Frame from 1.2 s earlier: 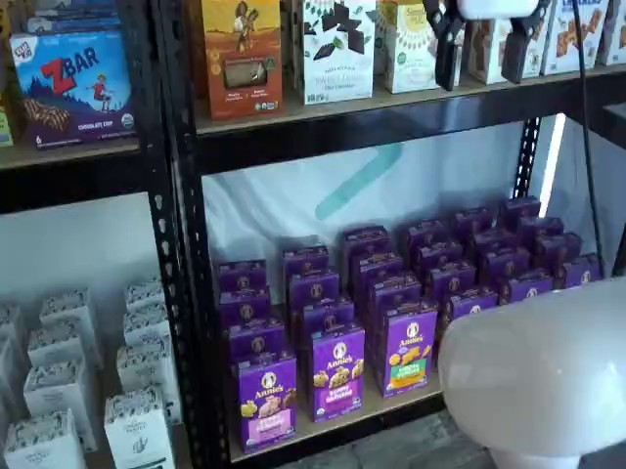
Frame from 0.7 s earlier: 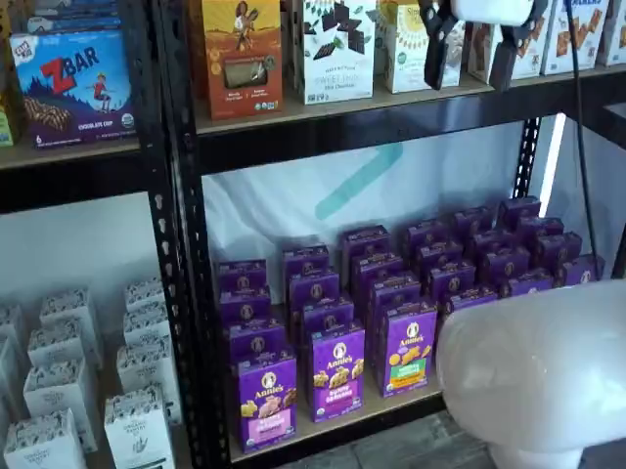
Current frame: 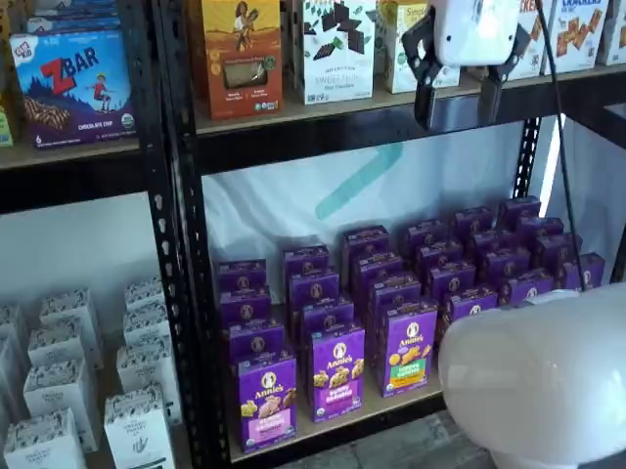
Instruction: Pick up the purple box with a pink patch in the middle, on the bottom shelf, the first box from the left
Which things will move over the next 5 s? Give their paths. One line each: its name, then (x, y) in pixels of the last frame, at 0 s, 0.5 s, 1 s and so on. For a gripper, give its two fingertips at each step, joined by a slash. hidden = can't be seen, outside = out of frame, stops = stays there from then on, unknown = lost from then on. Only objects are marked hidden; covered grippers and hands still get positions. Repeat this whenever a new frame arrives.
white gripper with black fingers: (424, 129)/(488, 124) (413, 160)/(474, 155) (399, 187)/(458, 183) (385, 215)/(441, 210) (370, 242)/(424, 238) (354, 271)/(405, 267) (343, 295)/(393, 291) (332, 320)/(381, 316) (320, 335)/(368, 328) (312, 337)/(358, 330) (309, 340)/(354, 332)

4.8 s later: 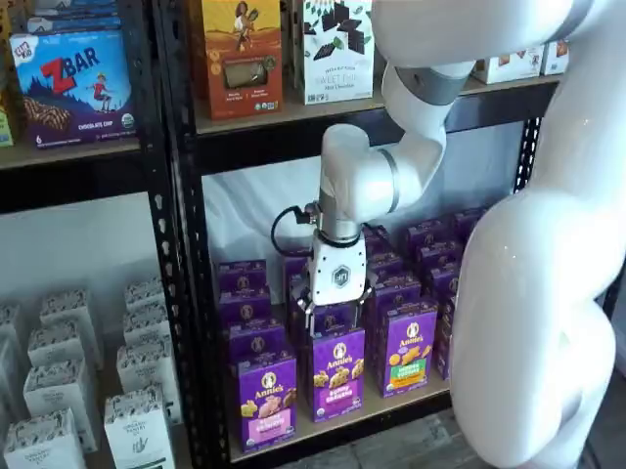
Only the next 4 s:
white gripper with black fingers: (310, 337)/(356, 330) (307, 344)/(350, 336) (299, 350)/(342, 343) (294, 348)/(337, 341) (286, 350)/(328, 343) (278, 352)/(319, 345) (272, 352)/(312, 345) (269, 350)/(308, 344) (265, 348)/(304, 342)

